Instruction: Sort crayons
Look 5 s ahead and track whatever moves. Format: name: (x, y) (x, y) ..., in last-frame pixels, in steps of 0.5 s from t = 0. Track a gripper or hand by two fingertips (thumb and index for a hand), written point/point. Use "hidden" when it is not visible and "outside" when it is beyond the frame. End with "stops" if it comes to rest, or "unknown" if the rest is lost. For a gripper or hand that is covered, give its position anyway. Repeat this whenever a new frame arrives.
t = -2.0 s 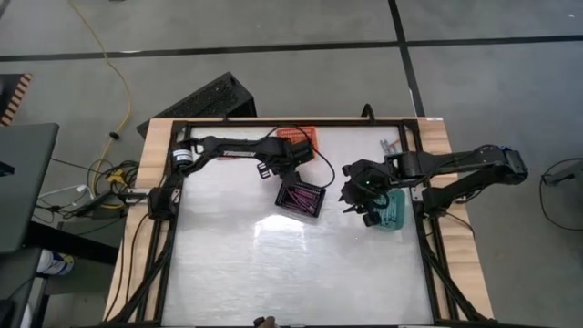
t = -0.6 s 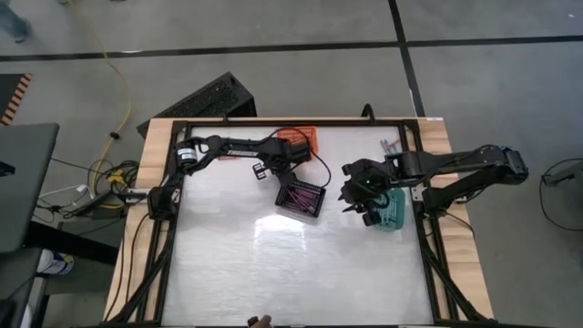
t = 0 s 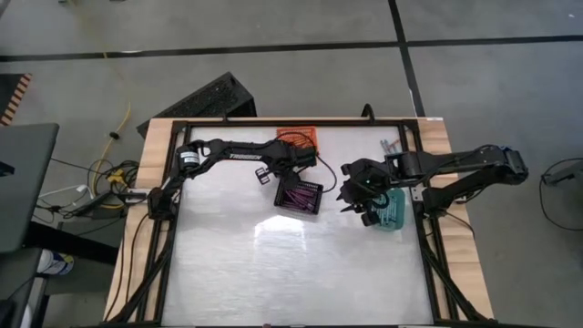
robot's left gripper: (280, 167)/(280, 167) (292, 155)/(292, 155) (305, 176)/(305, 176) (311, 192)/(311, 192) (305, 190)/(305, 194) (307, 185)/(305, 194) (289, 165)/(288, 173) (258, 150)/(259, 158) (233, 157)/(235, 165) (243, 164)/(245, 170) (268, 186)/(269, 194)
robot's right gripper: (341, 211)/(337, 201) (341, 211)/(337, 201) (346, 212)/(342, 202) (347, 213)/(343, 203) (349, 216)/(345, 206) (349, 216)/(344, 206) (350, 214)/(346, 204) (346, 205)/(343, 195) (322, 193)/(318, 183) (342, 156)/(342, 146) (379, 147)/(379, 139)

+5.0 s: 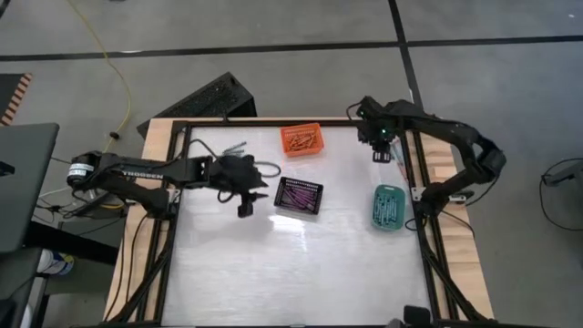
orange crayon: (392, 145) hidden hidden (392, 145) (392, 145) (389, 146) (383, 147) (372, 146) (342, 141) (313, 136) (302, 135)
robot's left gripper: (268, 186)/(269, 194) (272, 200)/(272, 209) (273, 206)/(272, 214) (273, 206)/(273, 214) (273, 206)/(272, 215) (273, 206)/(273, 215) (273, 206)/(272, 215) (271, 205)/(271, 214) (266, 204)/(266, 213) stops
robot's right gripper: (379, 147)/(379, 139) (390, 147)/(390, 141) (395, 152)/(395, 146) (390, 151)/(391, 145) (389, 151)/(389, 147) (388, 150)/(388, 149) (383, 144)/(384, 144) (371, 146)/(371, 145) (331, 157)/(331, 157) (296, 132)/(296, 131) (294, 122)/(295, 122)

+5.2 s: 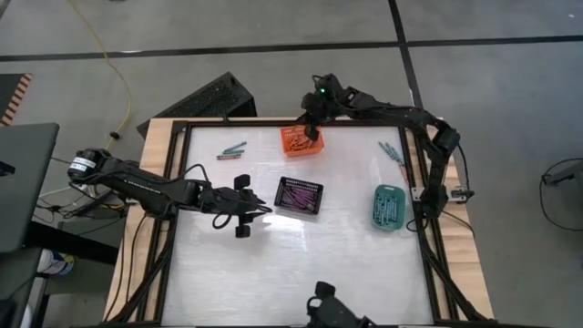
hand on the right: outside outside outside outside outside (345, 319)/(345, 297) (342, 318)/(342, 297) (342, 319)/(343, 302) (333, 321)/(333, 305) (343, 321)/(340, 298) outside
robot's right gripper: (295, 122)/(296, 122) (305, 136)/(308, 128) (317, 126)/(321, 117) (337, 132)/(339, 124) (317, 138)/(316, 129) (316, 138)/(314, 129) (319, 144)/(317, 137) (319, 140)/(319, 139) (309, 137)/(309, 137) (311, 143)/(309, 132) (336, 132)/(338, 121)

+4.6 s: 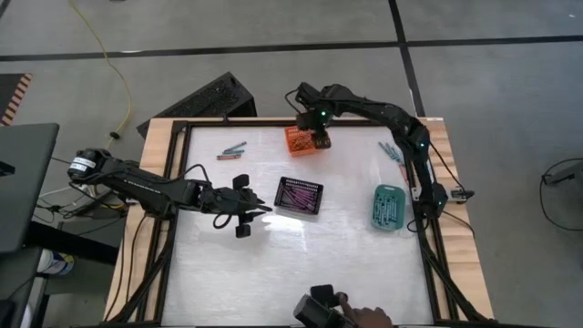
robot's right gripper: (314, 140)/(312, 128) (344, 131)/(347, 122) (368, 145)/(374, 139) (376, 147)/(382, 142) (377, 147)/(382, 143) (376, 142)/(381, 139) (376, 141)/(381, 139) (372, 140)/(377, 140) (371, 140)/(375, 140) (375, 138)/(380, 137) (378, 139)/(383, 138)

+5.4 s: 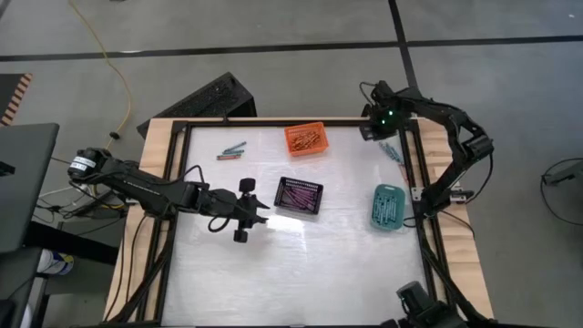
teal crayon: (385, 149) (385, 149) (385, 149) hidden hidden hidden hidden hidden hidden hidden (367, 152)
robot's left gripper: (270, 209)/(269, 218) (270, 213)/(269, 222) (272, 213)/(270, 221) (273, 213)/(271, 222) (273, 213)/(271, 222) (274, 213)/(272, 221) (274, 212)/(273, 221) (274, 217)/(272, 226) stops
robot's right gripper: (375, 141)/(380, 140) (384, 147)/(389, 145) (383, 149)/(388, 148) (381, 154)/(387, 154) (385, 161)/(390, 160) (381, 156)/(386, 156) (386, 156)/(391, 157) (389, 150)/(394, 152) (393, 153)/(398, 156) (385, 155)/(389, 157) (384, 160)/(387, 161)

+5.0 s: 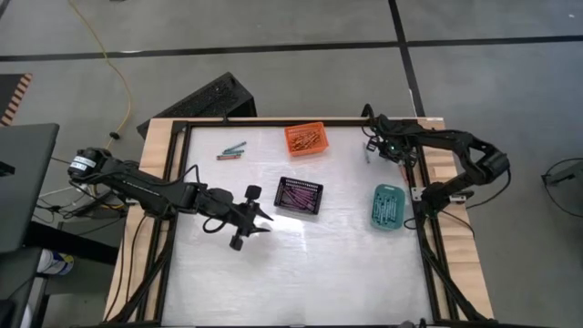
teal crayon: hidden hidden hidden (363, 169) hidden (388, 208) stops
robot's right gripper: (384, 160)/(387, 161) (380, 162)/(380, 162) (361, 153)/(361, 153) (363, 180)/(363, 180) (381, 208)/(381, 208) (388, 216)/(388, 216) (387, 215)/(389, 216) (385, 214)/(390, 214) (368, 182)/(373, 182) (354, 158)/(359, 157) (357, 153)/(366, 152)

